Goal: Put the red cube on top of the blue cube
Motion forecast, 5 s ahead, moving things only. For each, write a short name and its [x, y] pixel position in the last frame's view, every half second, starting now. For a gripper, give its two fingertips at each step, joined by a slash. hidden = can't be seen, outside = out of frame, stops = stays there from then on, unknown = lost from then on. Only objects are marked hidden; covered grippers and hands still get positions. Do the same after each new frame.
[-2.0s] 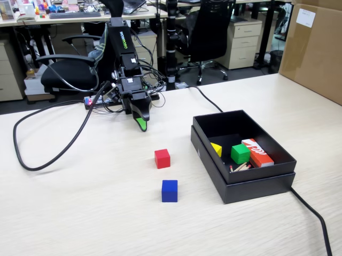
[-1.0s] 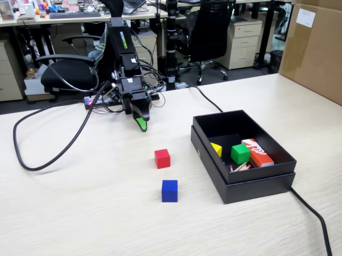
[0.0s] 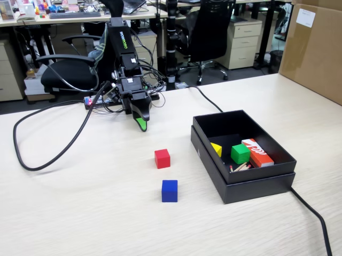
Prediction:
black robot gripper: [146, 121]/[145, 131] [146, 121]/[145, 131] [146, 121]/[145, 131] [146, 121]/[144, 131] [147, 125]/[143, 129] [156, 129]/[151, 130] [166, 150]/[160, 146] [168, 161]/[161, 154] [167, 165]/[162, 157] [166, 167]/[162, 158] [165, 170]/[162, 160]

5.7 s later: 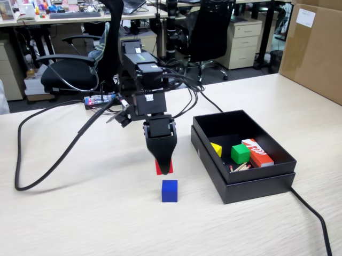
red cube: [164, 163] [165, 168] [169, 172] [170, 174] [171, 176] [171, 179] stops
black robot gripper: [165, 174]/[163, 162] [167, 178]/[165, 166] [171, 182]/[168, 170] [172, 181]/[169, 170] [173, 180]/[170, 170] [175, 178]/[170, 170] [167, 146]/[162, 144] [154, 127]/[150, 130] [148, 125]/[146, 131] [147, 122]/[145, 132] [146, 119]/[144, 133]

